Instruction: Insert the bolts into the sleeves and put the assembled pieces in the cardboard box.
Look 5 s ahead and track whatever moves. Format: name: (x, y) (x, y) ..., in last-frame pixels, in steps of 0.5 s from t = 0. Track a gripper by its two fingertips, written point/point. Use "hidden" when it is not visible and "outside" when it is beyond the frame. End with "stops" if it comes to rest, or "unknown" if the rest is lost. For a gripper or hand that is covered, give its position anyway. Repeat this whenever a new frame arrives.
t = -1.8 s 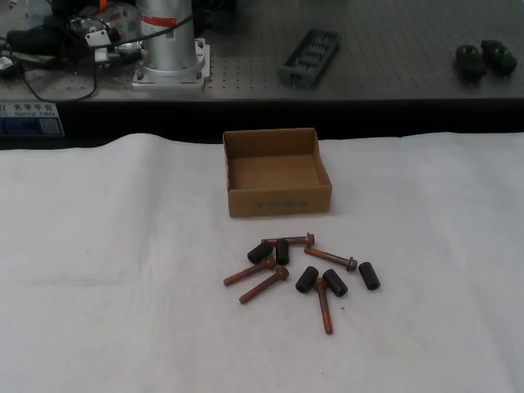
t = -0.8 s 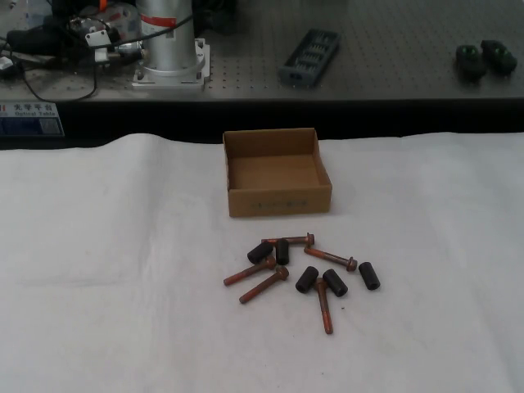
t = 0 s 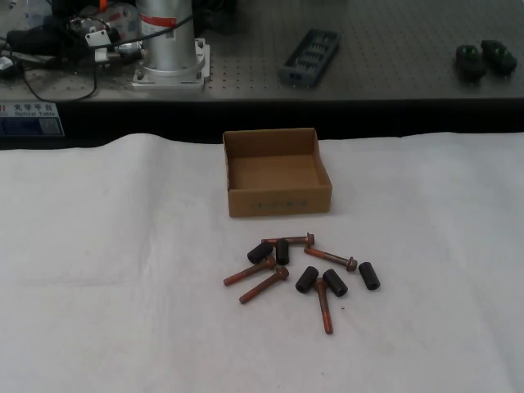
black sleeve: (369, 276) (369, 276) (369, 276) (369, 276) (369, 276) (369, 276) hidden (369, 276) (369, 276) (369, 276) (356, 275)
robot's right gripper: outside outside outside outside (426, 241)/(448, 243) (369, 257)/(391, 254) (370, 281)/(391, 278) (365, 277)/(385, 274) (366, 288)/(386, 284) (363, 287)/(384, 283) (355, 287)/(364, 285)

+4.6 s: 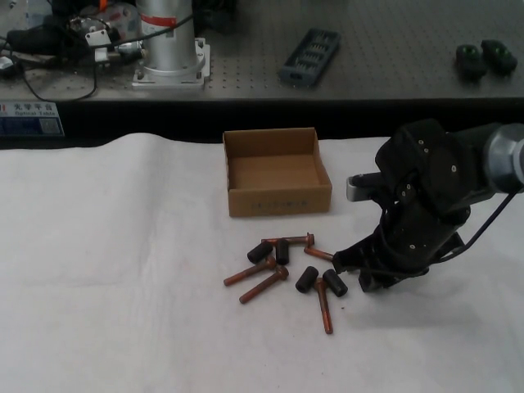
black sleeve: (369, 276) (351, 275) (363, 268) (409, 275) (458, 292) (476, 287) stops
rusty bolt: (265, 285) (265, 285) (265, 285) (265, 285) (265, 285) (265, 285) (265, 285) (265, 285) (265, 285) (269, 288) (272, 264)
rusty bolt: (332, 258) (322, 259) stops
robot's left gripper: outside outside outside/(33, 390) (24, 365)/(46, 364) (109, 283)/(132, 285) (247, 237)/(262, 253) (265, 267)/(277, 286) (262, 273)/(274, 292) (270, 266)/(282, 285) (278, 275)/(282, 281) (284, 248)/(288, 253)
robot's right gripper: (364, 286)/(382, 283) (345, 291)/(353, 290) (379, 278)/(387, 275) (419, 295)/(427, 292) (464, 296)/(473, 291) (480, 297)/(489, 292) stops

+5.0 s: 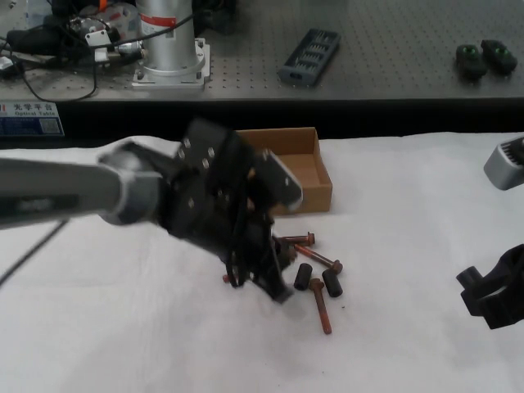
black sleeve: (477, 287) (441, 277) (329, 270) (231, 273) (209, 244) (197, 242) (192, 235) (195, 241) (196, 239) (195, 232) (199, 225)
rusty bolt: (272, 264) (245, 217) (196, 206) (186, 180) (189, 174) (191, 173) (191, 173) (190, 169) (190, 160) (190, 159) (188, 156)
robot's left gripper: (284, 248)/(288, 253) (264, 215)/(269, 218) (201, 178)/(206, 180) (184, 165)/(190, 166) (191, 158)/(196, 158) (191, 153)/(196, 153) (191, 153)/(195, 153) (189, 150)/(193, 150) (188, 139)/(192, 139) (188, 139)/(192, 139) (185, 135)/(190, 134)
robot's right gripper: (480, 297)/(489, 292) (451, 292)/(459, 288) (341, 274)/(347, 270) (230, 286)/(236, 283) (200, 248)/(206, 246) (195, 251)/(201, 249) (188, 241)/(193, 239) (192, 250)/(198, 248) (192, 247)/(198, 245) (191, 239)/(197, 237) (199, 223)/(205, 222)

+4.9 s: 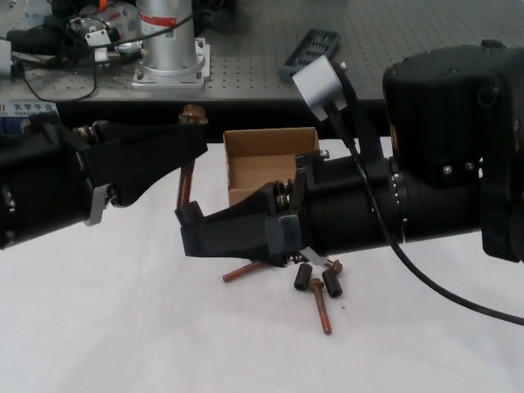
black sleeve: (194, 225) (217, 225) (225, 228) (209, 230) (196, 218) (194, 206) (194, 197) (203, 191) (208, 194) (219, 190) (225, 203)
rusty bolt: (188, 156) (187, 156) (188, 158) (190, 149) (188, 131) (187, 129) (188, 128) (188, 125) (190, 132) (198, 141) (204, 156)
robot's left gripper: (187, 137)/(191, 136) (185, 137)/(189, 136) (184, 136)/(189, 136) (188, 136)/(192, 136) (184, 111)/(188, 111) (184, 110)/(188, 108) (184, 109)/(187, 108) (184, 108)/(187, 106) (184, 109)/(187, 108) (188, 127)/(191, 125) (196, 146)/(200, 145)
robot's right gripper: (192, 229)/(199, 227) (226, 196)/(232, 196) (225, 236)/(229, 236) (200, 246)/(204, 245) (191, 218)/(195, 217) (191, 213)/(196, 211) (189, 200)/(194, 199) (201, 192)/(205, 191) (206, 192)/(210, 192) (219, 189)/(223, 188) (222, 202)/(225, 201)

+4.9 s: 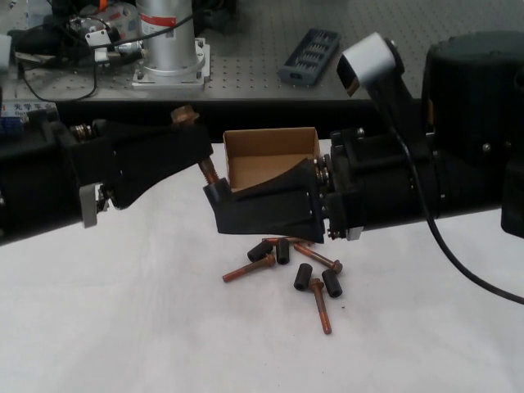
black sleeve: (225, 203) (224, 202) (223, 201) (224, 187) (229, 170) (263, 154) (273, 130) (277, 136) (271, 159) (259, 177) (251, 179)
rusty bolt: (204, 156) (202, 156) (202, 157) (216, 172) (231, 177) (266, 160) (275, 136) (278, 140) (273, 162) (262, 180) (256, 183)
robot's left gripper: (196, 145)/(199, 144) (195, 144)/(198, 143) (193, 151)/(197, 149) (202, 169)/(206, 167) (198, 162)/(215, 153) (190, 152)/(208, 143) (50, 190)/(71, 176) outside/(8, 188) outside stops
robot's right gripper: (222, 202)/(225, 200) (221, 199)/(224, 197) (219, 198)/(222, 196) (220, 198)/(223, 195) (217, 173)/(220, 169) (255, 165)/(259, 163) (266, 116)/(271, 117) (276, 137)/(281, 139) (274, 156)/(290, 159) (290, 127)/(307, 129) (363, 113)/(383, 110)

